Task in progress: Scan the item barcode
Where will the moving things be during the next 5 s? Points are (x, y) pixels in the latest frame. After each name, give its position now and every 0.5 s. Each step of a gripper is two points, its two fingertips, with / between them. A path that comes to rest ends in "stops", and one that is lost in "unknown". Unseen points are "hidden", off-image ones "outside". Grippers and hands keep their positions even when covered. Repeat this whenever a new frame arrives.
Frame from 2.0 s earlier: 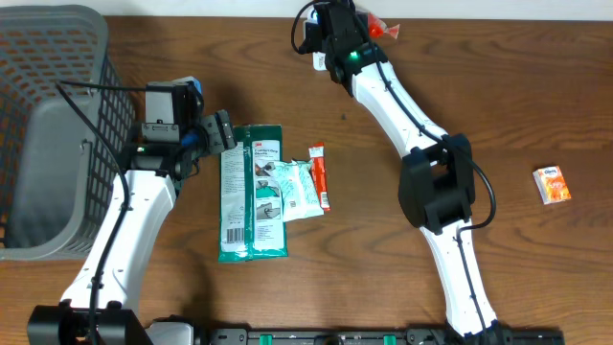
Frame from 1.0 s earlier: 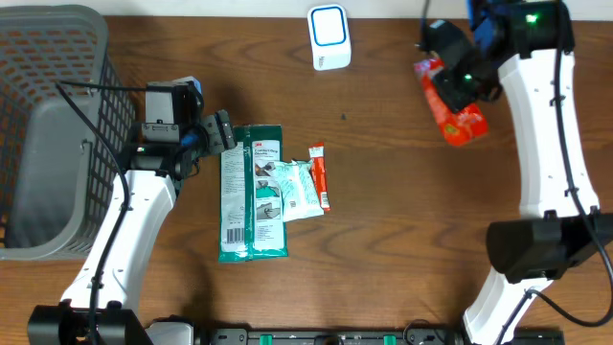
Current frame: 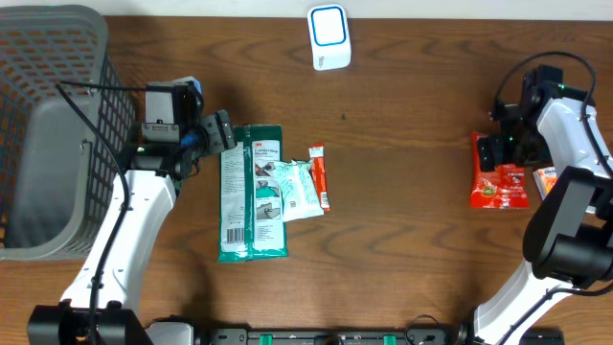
red snack pouch: (498, 172) (504, 170) (507, 171) (536, 180) stops
small orange tissue pack: (552, 185) (552, 185) (552, 185) hidden hidden (571, 194) stops
mint green wipes packet: (298, 189) (298, 189) (298, 189) (298, 189) (298, 189) (298, 189) (298, 189) (298, 189) (299, 188) (323, 176) (362, 167)
robot's right gripper: (484, 169)/(524, 165) (456, 134)/(481, 138) (482, 157)/(482, 157) (516, 164)/(518, 164) (429, 123)/(448, 124) (314, 141)/(338, 134) (285, 172)/(310, 163) (293, 181)/(313, 175) (303, 184)/(306, 184) (328, 165)/(328, 165) (373, 167)/(373, 167)

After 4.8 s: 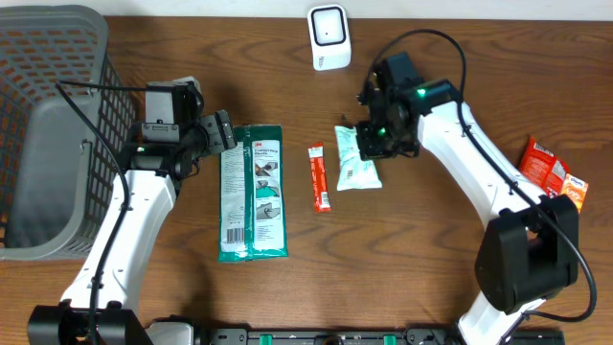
mint green wipes packet: (356, 158) (372, 180) stops
robot's left gripper: (190, 123)/(229, 117) (190, 123)/(229, 117) (190, 123)/(229, 117) (202, 133)/(240, 127) (299, 159)/(301, 160) (356, 180)/(357, 180) (363, 193)/(364, 194) (360, 195)/(362, 195) (358, 193)/(359, 194) (359, 190)/(361, 190) (364, 184)/(366, 184)
robot's right gripper: (364, 153)/(364, 153) (368, 178)/(383, 176) (380, 179)/(403, 181) (379, 179)/(401, 181) (378, 181)/(398, 183) (378, 184)/(394, 185) (373, 183)/(385, 184) (370, 181)/(385, 182) (368, 180)/(379, 180) stops

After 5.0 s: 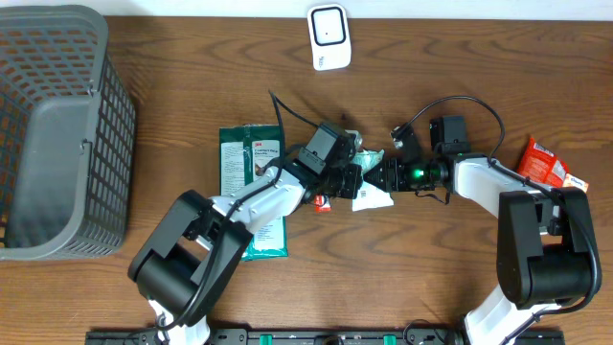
mint green wipes packet: (370, 179) (373, 177) (373, 177) (371, 180) (368, 181) (363, 181) (358, 181) (358, 180) (359, 180) (357, 181) (360, 158)
robot's left gripper: (364, 184)/(366, 184) (366, 189)/(368, 190) (366, 190)/(368, 190) (363, 190)/(368, 191) (348, 169)/(370, 176) (345, 172)/(368, 180) (334, 159)/(357, 166) (345, 164)/(356, 168) (358, 164)/(363, 166) (349, 160)/(362, 165) (340, 155)/(353, 160)
robot's right gripper: (366, 177)/(378, 178) (369, 173)/(380, 173) (368, 174)/(377, 174) (372, 177)/(373, 177) (368, 177)/(370, 177) (360, 177)/(360, 177) (357, 178)/(358, 178) (357, 179)/(357, 178) (355, 178)/(359, 176) (355, 179)/(355, 179) (362, 154)/(362, 154)

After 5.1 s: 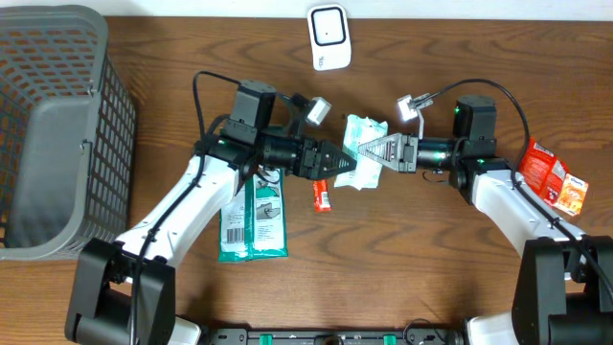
mint green wipes packet: (361, 151) (361, 146) (362, 149) (363, 150) (363, 149) (368, 159) (379, 143) (376, 119) (396, 58) hidden hidden
robot's left gripper: (344, 159)/(356, 166) (356, 167)/(363, 172) (359, 170)/(360, 171) (359, 172)/(360, 173) (351, 166)/(364, 175) (306, 151)/(328, 154) (216, 143)/(254, 140) (166, 149)/(209, 139) stops
robot's right gripper: (361, 150)/(361, 150) (359, 144)/(359, 144) (359, 144)/(359, 145) (359, 151)/(359, 151) (359, 151)/(359, 150) (365, 155)/(366, 156) (380, 148)/(382, 148) (371, 130)/(373, 129) (391, 45)/(393, 44) (332, 10)/(333, 9) (310, 7)/(311, 6)

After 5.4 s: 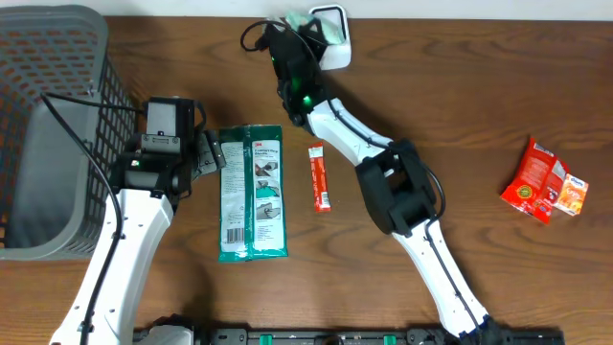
mint green wipes packet: (315, 28) (316, 27) (317, 27) (317, 26) (325, 19) (326, 15) hidden (457, 118) (492, 155) (493, 170) (503, 170)
robot's right gripper: (318, 26)/(318, 25) (317, 18)/(317, 17) (316, 25)/(317, 24) (315, 25)/(316, 24) (324, 17)/(324, 16) (325, 11)/(326, 10) (364, 17)/(366, 15) (446, 100)/(448, 100) (488, 150)/(496, 152) (477, 151)/(487, 155) (470, 174)/(472, 174)

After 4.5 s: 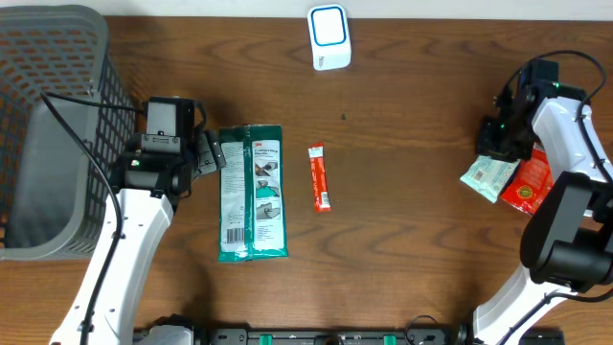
red snack pouch: (536, 180) (544, 181) (551, 181) stops
mint green wipes packet: (493, 170) (503, 170) (512, 170) stops
red stick sachet: (319, 177) (319, 177) (319, 177) (319, 177) (319, 177) (319, 177) (328, 180) (335, 188) (337, 197) (340, 207) (340, 209)
robot's right gripper: (477, 151)/(487, 155) (470, 174)/(472, 174) (479, 176)/(487, 178) (389, 156)/(403, 160) (298, 171)/(321, 163) (302, 155)/(318, 150) (310, 163)/(329, 158) (368, 182)/(390, 178) (355, 206)/(378, 200) (354, 206)/(373, 200) (349, 212)/(359, 207)

